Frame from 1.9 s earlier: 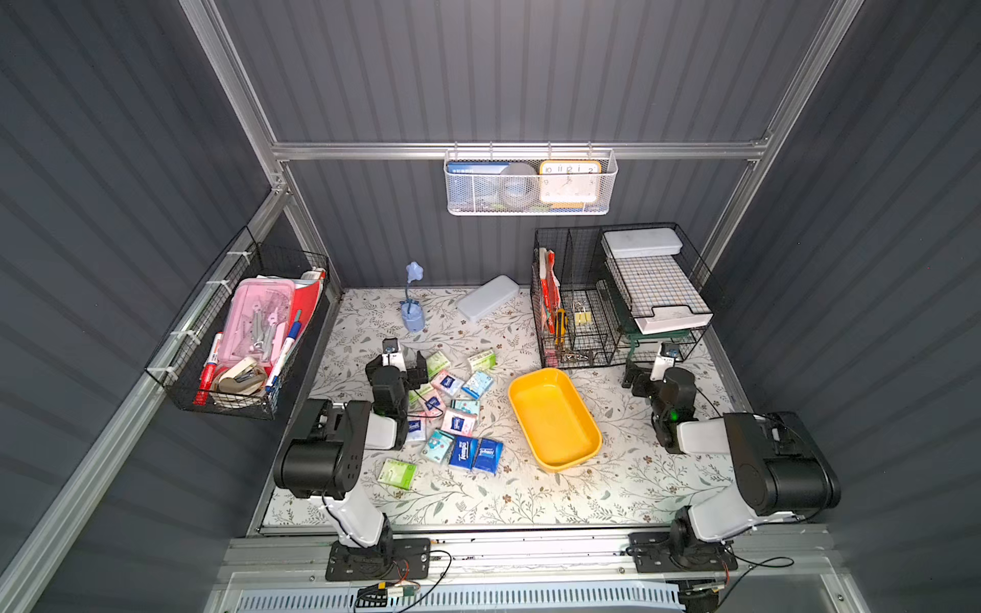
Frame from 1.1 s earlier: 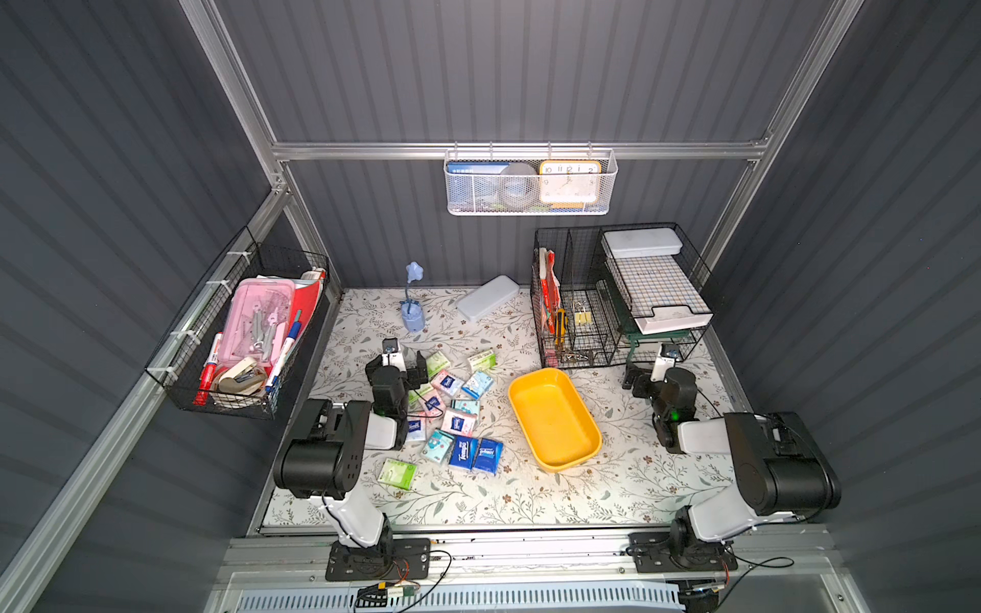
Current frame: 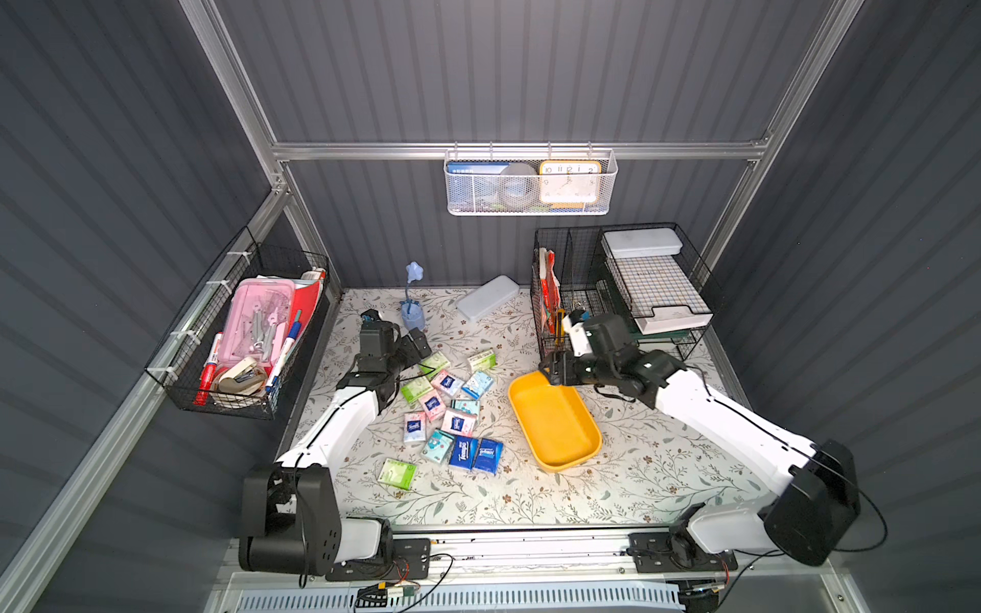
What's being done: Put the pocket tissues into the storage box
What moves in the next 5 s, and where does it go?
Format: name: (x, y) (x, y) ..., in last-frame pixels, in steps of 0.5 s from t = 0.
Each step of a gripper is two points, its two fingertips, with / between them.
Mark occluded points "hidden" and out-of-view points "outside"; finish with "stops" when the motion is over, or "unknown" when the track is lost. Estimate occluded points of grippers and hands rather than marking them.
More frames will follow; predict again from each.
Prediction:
dark blue tissue pack: (487, 455) (487, 455) (487, 455) (487, 456) (491, 457) (495, 458) (495, 459) (491, 446) (511, 408) (538, 396) (532, 403)
robot's left gripper: (392, 353)/(424, 336) (393, 368)/(424, 348) (371, 369)/(399, 345) (379, 368)/(406, 345) (389, 376)/(417, 354) (390, 375)/(418, 353) (390, 375)/(418, 353) (390, 374)/(418, 353) (398, 376)/(426, 356) stops
robot's right gripper: (542, 364)/(567, 361) (482, 449)/(500, 435) (466, 443)/(481, 430) (469, 451)/(498, 438) (471, 452)/(498, 447) (478, 450)/(507, 445) (478, 458)/(501, 454) (476, 446)/(494, 442) (500, 399)/(517, 394) (526, 392)/(542, 384) (519, 400)/(534, 392)

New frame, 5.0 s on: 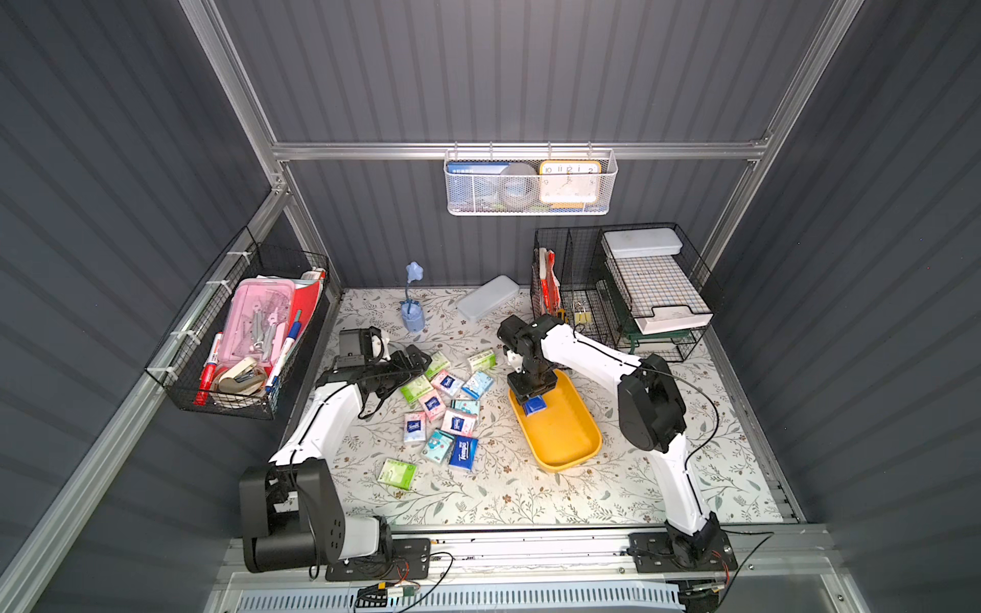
pink and white tissue pack: (458, 423) (458, 423) (458, 423) (458, 423) (458, 423) (457, 423) (454, 423) (472, 392) (517, 386) (525, 398) (521, 402)
robot's left gripper: (404, 380)/(430, 361) (403, 381)/(429, 362) (400, 383)/(427, 363) (385, 404)/(414, 380) (383, 402)/(412, 378) (382, 403)/(411, 379) (380, 403)/(410, 379) (387, 386)/(416, 365) (412, 388)/(443, 371) stops
robot's right gripper: (518, 400)/(533, 392) (512, 400)/(532, 391) (500, 393)/(521, 379) (454, 418)/(472, 401) (452, 421)/(469, 405) (446, 421)/(458, 409) (449, 418)/(454, 414) (467, 383)/(472, 380) (521, 377)/(526, 377) (524, 387)/(530, 387) (518, 395)/(524, 395)

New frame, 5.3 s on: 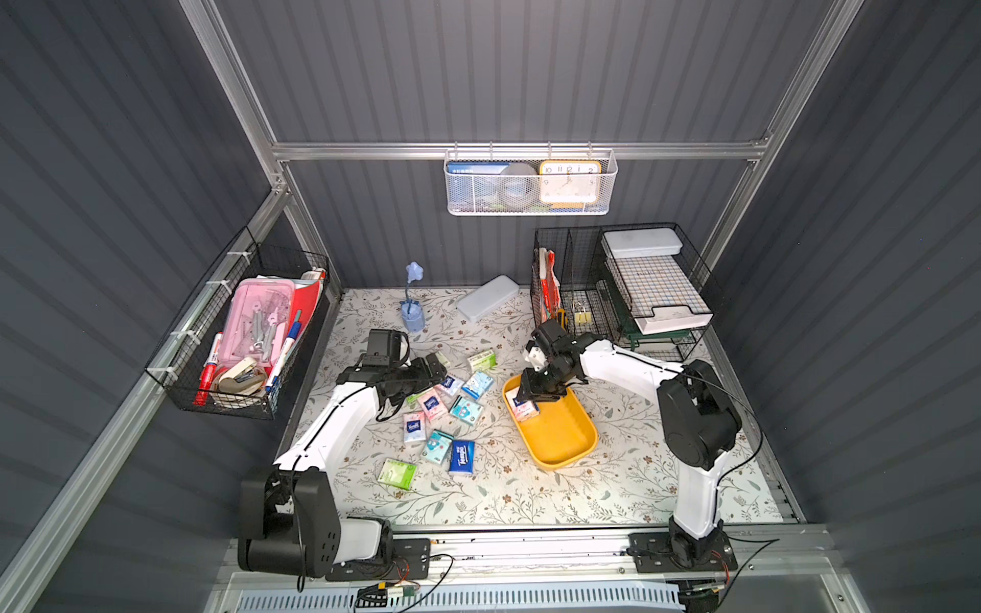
teal tissue pack: (466, 411) (466, 411) (466, 411) (466, 411) hidden hidden hidden hidden (480, 389) (523, 389) (550, 392)
robot's left gripper: (414, 388)/(445, 372) (413, 389)/(444, 372) (395, 414)/(426, 392) (382, 424)/(412, 399) (377, 424)/(407, 397) (376, 421)/(406, 394) (376, 421)/(406, 394) (376, 421)/(406, 394) (375, 410)/(406, 385) (395, 402)/(426, 381) (407, 396)/(437, 375)
robot's right gripper: (517, 395)/(529, 395) (509, 384)/(525, 380) (466, 400)/(487, 389) (453, 409)/(475, 392) (453, 414)/(473, 394) (457, 414)/(473, 395) (455, 419)/(468, 401) (455, 420)/(465, 407) (458, 397)/(470, 385) (520, 383)/(534, 376) (542, 390)/(557, 382)

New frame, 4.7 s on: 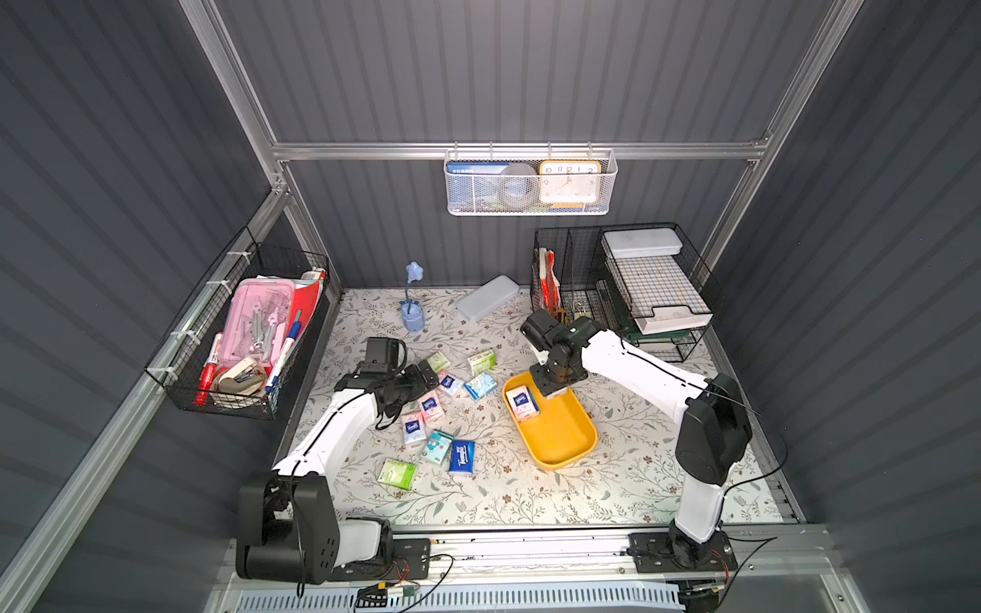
robot's right gripper: (540, 384)/(555, 377) (537, 393)/(551, 385) (530, 398)/(548, 387) (532, 393)/(552, 382) (510, 383)/(531, 371) (478, 361)/(502, 360) (478, 345)/(498, 357) (476, 350)/(493, 364) (473, 344)/(488, 357) (478, 350)/(484, 354) (483, 324)/(489, 326)

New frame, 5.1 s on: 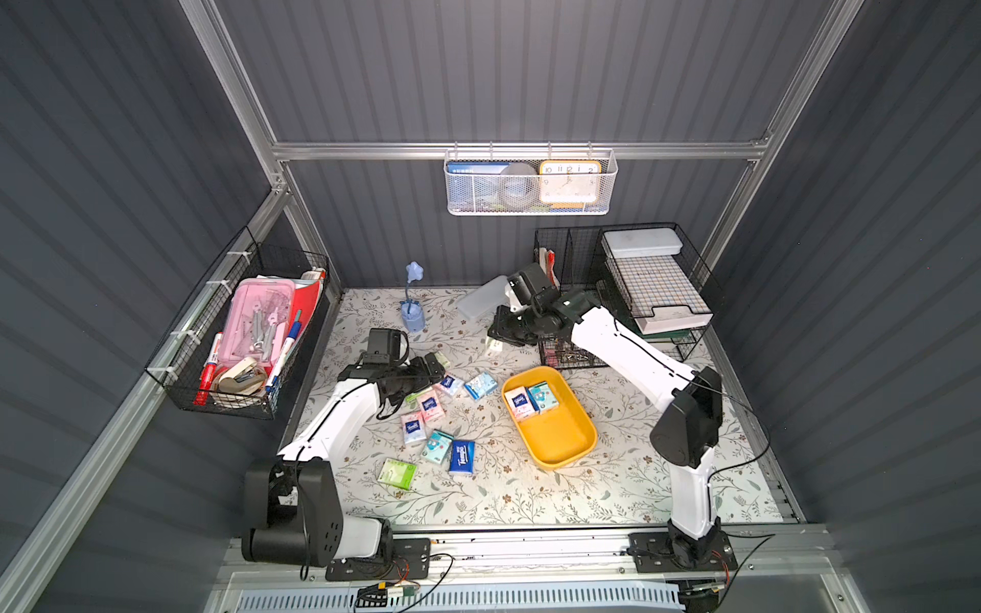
green tissue pack: (495, 343) (556, 383) (560, 388) (547, 387) (542, 392) stops
dark blue tissue pack: (461, 457) (461, 457) (461, 457) (461, 457) (461, 457) (461, 457) (461, 457) (461, 457) (462, 457) (464, 457) (483, 423)
robot's left gripper: (413, 388)/(444, 371) (430, 387)/(459, 371) (432, 387)/(461, 371) (430, 387)/(460, 371) (427, 386)/(458, 370) (421, 390)/(453, 373) (416, 408)/(449, 394) (446, 456)/(480, 444) (446, 462)/(475, 452) (452, 461)/(472, 456) (473, 419)/(487, 415)
robot's right gripper: (492, 330)/(498, 331) (546, 374)/(553, 372) (550, 386)/(557, 381) (534, 377)/(549, 367) (523, 374)/(539, 370) (505, 385)/(520, 380) (486, 392)/(505, 387) (516, 380)/(535, 378) (551, 386)/(570, 387) (551, 385)/(570, 386) (556, 377)/(576, 379)

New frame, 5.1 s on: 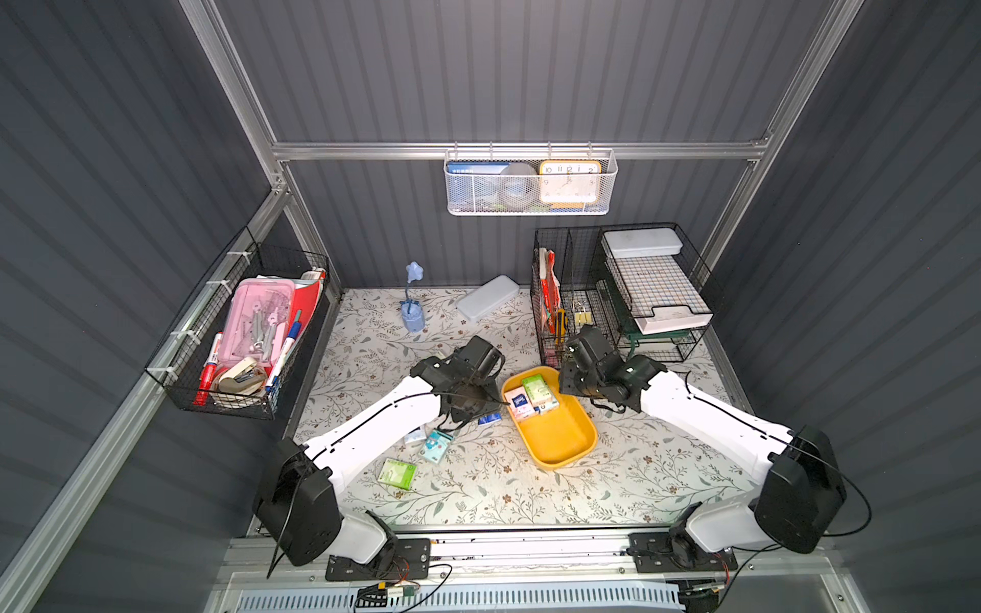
dark blue tissue pack: (489, 412) (547, 418) (570, 423) (565, 429) stops
robot's left gripper: (481, 410)/(495, 405) (537, 418)/(551, 412) (563, 424)/(578, 419) (556, 429)/(583, 420) (553, 406)/(582, 398) (490, 358)/(520, 363) (467, 355)/(495, 366) (468, 372)/(493, 386) (468, 372)/(492, 386) (465, 378)/(490, 393) (470, 384)/(491, 397)
robot's right gripper: (561, 374)/(580, 376) (581, 367)/(600, 372) (590, 364)/(609, 369) (594, 364)/(613, 369) (602, 365)/(622, 370) (594, 364)/(616, 369) (590, 375)/(612, 380) (590, 378)/(612, 383) stops

